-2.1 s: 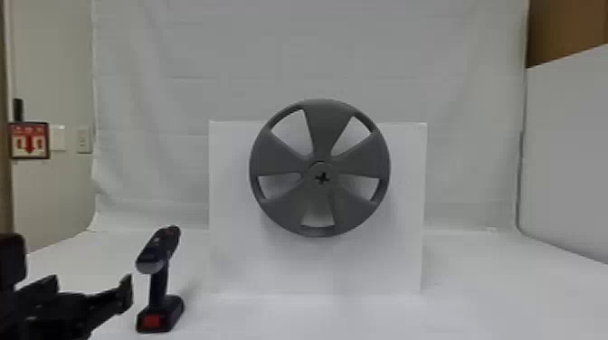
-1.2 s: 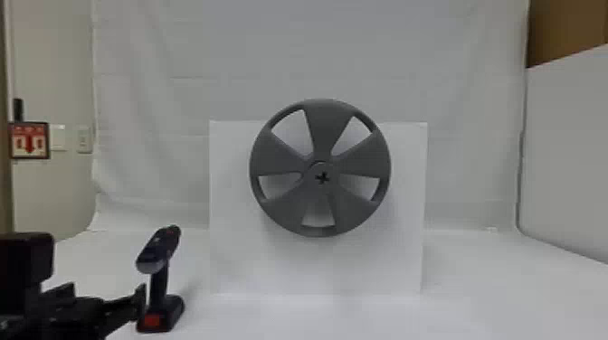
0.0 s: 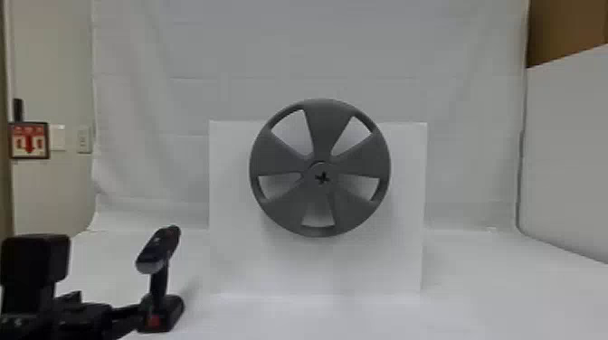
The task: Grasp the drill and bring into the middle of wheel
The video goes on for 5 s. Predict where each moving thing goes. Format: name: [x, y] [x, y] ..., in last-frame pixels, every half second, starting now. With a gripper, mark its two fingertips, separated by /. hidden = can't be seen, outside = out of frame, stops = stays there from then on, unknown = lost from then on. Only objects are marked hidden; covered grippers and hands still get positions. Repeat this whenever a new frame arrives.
robot's left gripper: [87, 294]/[152, 296] [89, 293]/[153, 295] [115, 290]/[174, 293] [144, 287]/[198, 288] [145, 278]/[198, 279] [146, 278]/[197, 279] [146, 279]/[195, 278] [144, 278]/[192, 278] [160, 277]/[177, 277] [162, 278]/[174, 277] [157, 271]/[170, 270]

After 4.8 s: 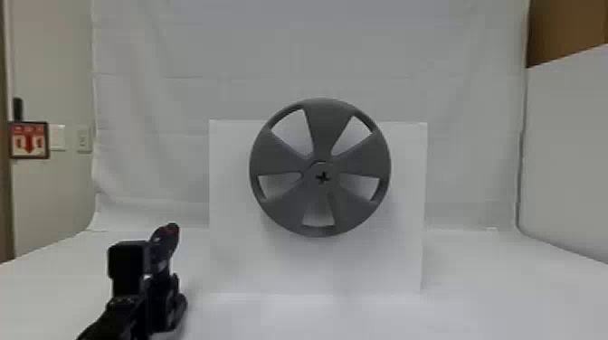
dark blue cordless drill: [162, 275] [155, 261] [162, 244] [186, 240] [226, 239] [261, 246] [278, 248] [288, 245] [297, 242] [298, 238] [297, 234]
robot's left gripper: [162, 276]/[174, 275] [153, 261]/[166, 261] [164, 241]/[179, 242] [194, 238]/[209, 240] [235, 235]/[249, 239] [273, 244]/[287, 248] [294, 241]/[307, 245] [306, 237]/[319, 241] [306, 238]/[319, 242] [301, 232]/[314, 235] [301, 230]/[314, 234]

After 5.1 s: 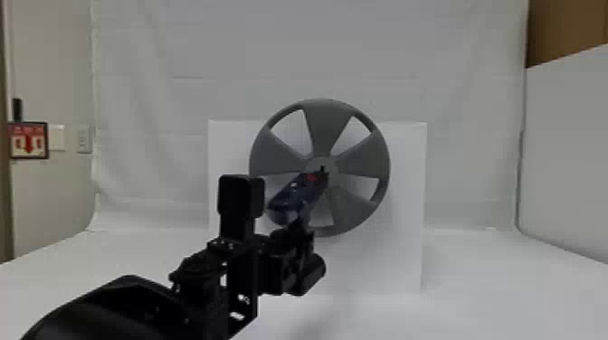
dark blue cordless drill: [298, 233] [298, 233] [295, 232] [296, 235] [296, 238] [269, 248] [231, 258] [213, 271] [210, 284] [211, 288] [211, 290]
robot's left gripper: [302, 231]/[314, 234] [301, 230]/[314, 233] [299, 229]/[312, 232] [298, 229]/[311, 232] [303, 237]/[315, 240] [282, 245]/[294, 248] [225, 253]/[237, 254] [214, 269]/[227, 269] [213, 282]/[226, 282] stops

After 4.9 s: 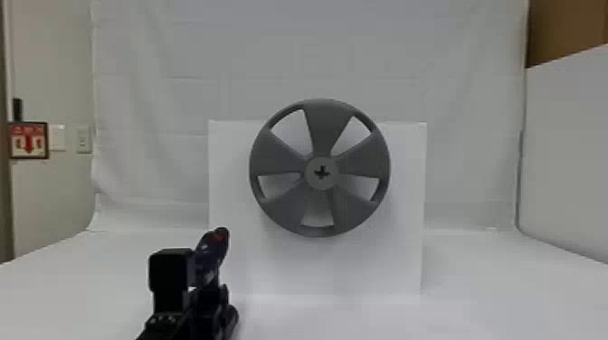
robot's left gripper: [212, 286]/[225, 286] [196, 289]/[237, 288] [188, 289]/[244, 290] [171, 288]/[219, 295] [134, 289]/[178, 301] [101, 286]/[150, 295] [67, 286]/[128, 285] [66, 287]/[128, 284] [69, 281]/[130, 279] [70, 278]/[132, 277] [77, 272]/[138, 274]

